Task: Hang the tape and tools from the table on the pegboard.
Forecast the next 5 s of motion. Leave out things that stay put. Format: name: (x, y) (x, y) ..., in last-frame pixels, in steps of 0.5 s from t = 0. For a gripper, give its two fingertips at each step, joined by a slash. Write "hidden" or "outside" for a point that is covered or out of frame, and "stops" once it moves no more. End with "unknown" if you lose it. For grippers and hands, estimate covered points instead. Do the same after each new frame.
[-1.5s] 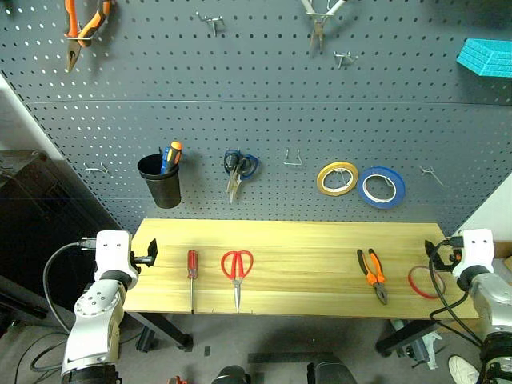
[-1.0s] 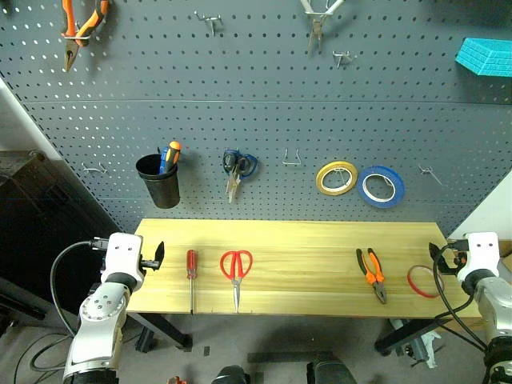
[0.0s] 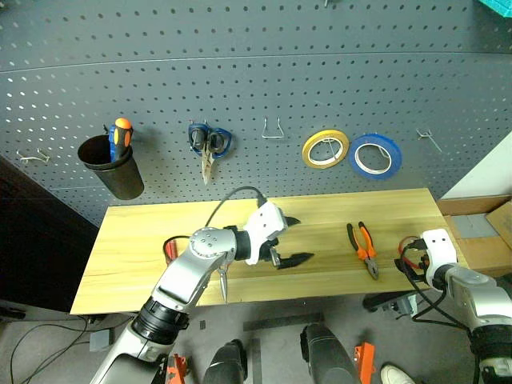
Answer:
red tape roll: (414, 253) (412, 218) (409, 183) (414, 144) (418, 145) (425, 143) (408, 141) (409, 141) (411, 140) (420, 141) (429, 146)
orange and black pliers: (364, 250) (362, 247) (361, 244) (361, 242) (361, 242) (361, 242) (356, 241) (356, 240) (344, 235) (287, 168) (263, 91)
left gripper: (301, 222)/(314, 254) (307, 210)/(322, 244) (313, 199)/(329, 233) (319, 186)/(338, 221) (324, 181)/(343, 216) (319, 181)/(337, 215) (285, 210)/(296, 243) (290, 220)/(299, 253) (274, 218)/(287, 248) (230, 198)/(254, 220) (216, 178)/(245, 196)
right gripper: (397, 261)/(421, 257) (393, 227)/(413, 226) (388, 192)/(406, 195) (388, 154)/(402, 160) (398, 153)/(414, 154) (400, 167)/(433, 166) (355, 246)/(382, 241) (353, 245)/(372, 240) (342, 240)/(353, 238) (284, 181)/(297, 177) (257, 112)/(274, 104)

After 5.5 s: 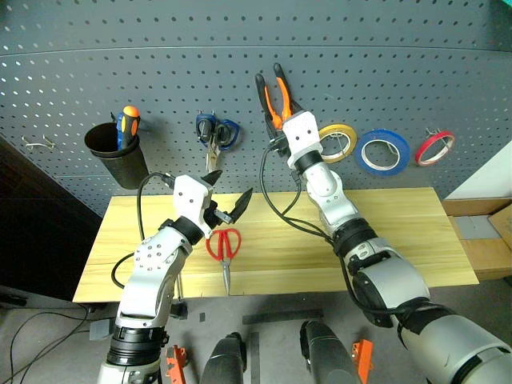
red tape roll: (434, 148) (428, 150) (422, 152) (418, 153) (413, 152) (403, 150) (403, 150) (404, 150) (404, 150) (401, 149) (407, 149)
orange and black pliers: (277, 107) (278, 111) (279, 116) (280, 119) (275, 121) (266, 121) (266, 121) (266, 121) (266, 121) (263, 121) (267, 118)
red-handled scissors: (224, 255) (224, 256) (225, 257) (225, 258) (223, 259) (215, 257) (202, 216) (193, 160) (199, 160) (198, 158) (201, 155)
red-handled screwdriver: (177, 258) (177, 260) (177, 261) (177, 262) (174, 264) (169, 267) stops
left gripper: (222, 170)/(253, 187) (220, 204)/(245, 217) (217, 238)/(238, 247) (213, 267)/(230, 272) (216, 272)/(228, 274) (210, 270)/(217, 270) (193, 225)/(204, 226) (182, 173)/(198, 176) (189, 171)/(204, 174) (178, 216)/(211, 216) (140, 252)/(173, 250)
right gripper: (273, 126)/(290, 106) (271, 173)/(287, 150) (269, 221)/(284, 193) (267, 260)/(281, 228) (265, 251)/(281, 223) (269, 247)/(286, 221) (270, 247)/(286, 214) (260, 230)/(278, 198) (255, 222)/(274, 190) (255, 226)/(274, 196) (237, 255)/(256, 225)

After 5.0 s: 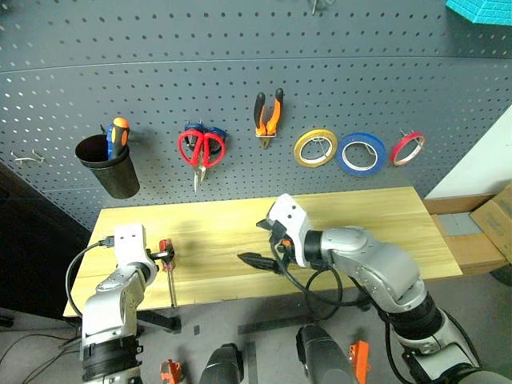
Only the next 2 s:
red tape roll: (407, 149) (413, 143) (415, 144) (417, 149) (420, 153)
orange and black pliers: (267, 118) (268, 110) (272, 111) (276, 113) (281, 116)
red-handled scissors: (201, 155) (197, 149) (200, 147) (205, 148) (210, 148)
red-handled screwdriver: (168, 266) (165, 264) (140, 217) (102, 139) (64, 62)
left gripper: (140, 252)/(173, 250) (150, 255)/(169, 254) (129, 207)/(141, 205) (86, 125)/(104, 123) (43, 44)/(66, 42)
right gripper: (237, 255)/(256, 225) (227, 257)/(245, 223) (222, 238)/(240, 202) (213, 213)/(234, 177) (205, 187)/(228, 151)

